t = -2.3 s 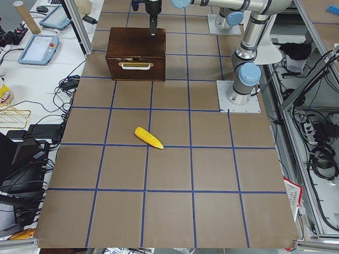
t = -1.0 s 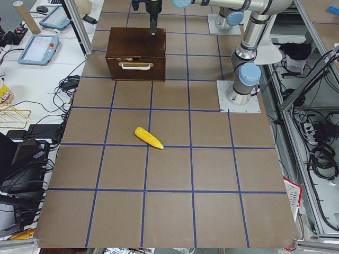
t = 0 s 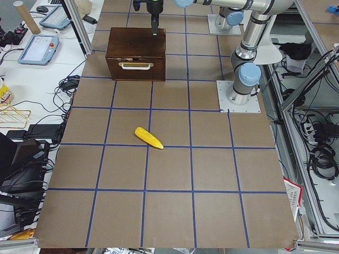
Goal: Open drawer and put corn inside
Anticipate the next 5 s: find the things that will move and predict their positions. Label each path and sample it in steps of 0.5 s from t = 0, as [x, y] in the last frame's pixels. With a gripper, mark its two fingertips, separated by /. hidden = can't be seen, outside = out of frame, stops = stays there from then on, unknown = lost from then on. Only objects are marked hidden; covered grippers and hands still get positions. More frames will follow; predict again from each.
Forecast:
robot's left gripper: [155, 39]/[156, 28] [148, 51]/[148, 39] [142, 68]/[143, 55] [138, 76]/[139, 64] [137, 78]/[138, 66] [138, 80]/[137, 67] [138, 80]/[137, 67] [137, 81]/[137, 68] [135, 82]/[136, 70] [134, 86]/[134, 73] [132, 90]/[132, 77]

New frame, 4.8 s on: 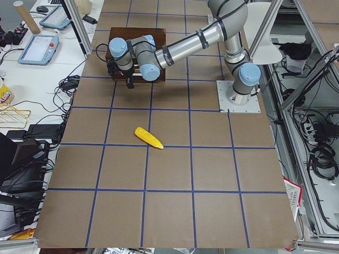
yellow corn cob: [148, 138] [148, 138] [148, 138] [148, 138] [148, 138] [148, 138] [148, 138] [148, 138] [148, 138] [148, 139] [143, 118]
robot's left gripper: [133, 88]/[133, 74] [132, 93]/[131, 80] [131, 96]/[131, 82] [130, 94]/[130, 80] [133, 108]/[135, 94] [136, 125]/[143, 112] [139, 139]/[149, 127] [144, 142]/[155, 132] [144, 143]/[154, 134] [146, 142]/[150, 137] [143, 136]/[146, 134]

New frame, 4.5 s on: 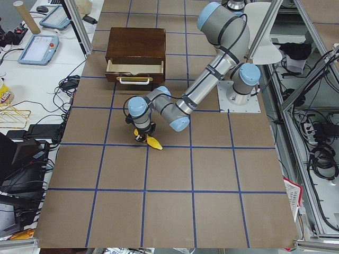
yellow corn cob: [148, 139] [143, 118] [139, 98] [135, 77] [135, 71] [136, 66] [136, 62] [138, 66] [139, 69] stops
robot's left gripper: [146, 142]/[150, 137] [143, 137]/[146, 134] [137, 111]/[140, 108] [135, 80]/[137, 78] [135, 67]/[136, 65] [137, 65]/[137, 62] [138, 64]/[138, 61] [138, 67]/[138, 64] [136, 69]/[137, 59] [137, 60]/[139, 49] [145, 47]/[147, 36]

